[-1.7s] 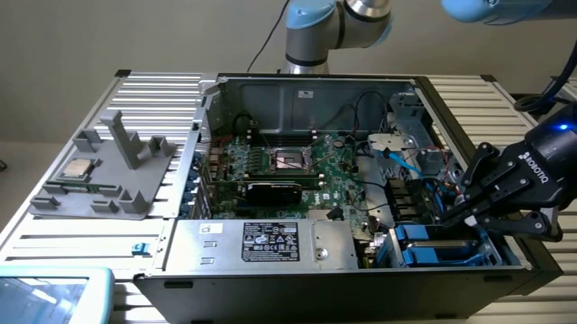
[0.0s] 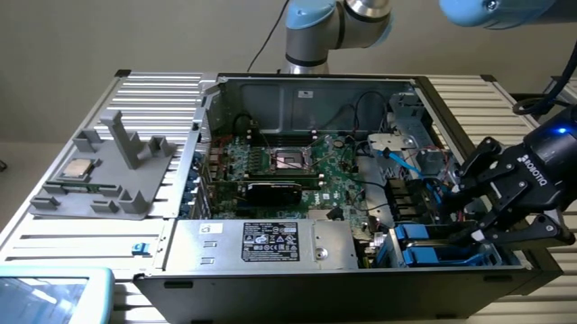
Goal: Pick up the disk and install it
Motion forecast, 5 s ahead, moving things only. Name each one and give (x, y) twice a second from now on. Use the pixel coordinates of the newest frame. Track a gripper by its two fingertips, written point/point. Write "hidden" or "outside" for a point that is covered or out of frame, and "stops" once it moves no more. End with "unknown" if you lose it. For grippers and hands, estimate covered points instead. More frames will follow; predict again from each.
gripper: (455, 242)/(444, 215) (468, 239)/(450, 200) (477, 241)/(452, 190) (480, 238)/(454, 187) (485, 233)/(458, 182) (485, 233)/(458, 182) (485, 233)/(458, 182) (483, 233)/(457, 182) (477, 233)/(451, 182) (483, 236)/(457, 185) (483, 236)/(456, 185)

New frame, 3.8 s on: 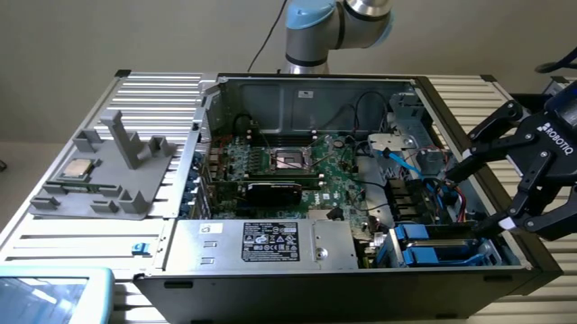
gripper: (479, 233)/(453, 182) (481, 235)/(455, 184) (484, 236)/(457, 186) (484, 234)/(457, 183) (484, 236)/(456, 185) (487, 239)/(458, 189) (490, 236)/(460, 186) (495, 232)/(464, 183) (503, 230)/(471, 181) (506, 229)/(474, 180) (509, 227)/(476, 178)

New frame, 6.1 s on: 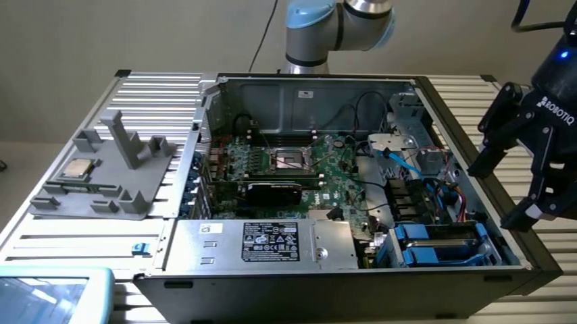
gripper: (512, 227)/(478, 178) (512, 226)/(478, 177) (514, 227)/(480, 178) (512, 228)/(477, 180) (499, 220)/(467, 176) (486, 213)/(456, 171) (484, 216)/(454, 175) (481, 221)/(452, 179) (480, 227)/(450, 184) stops

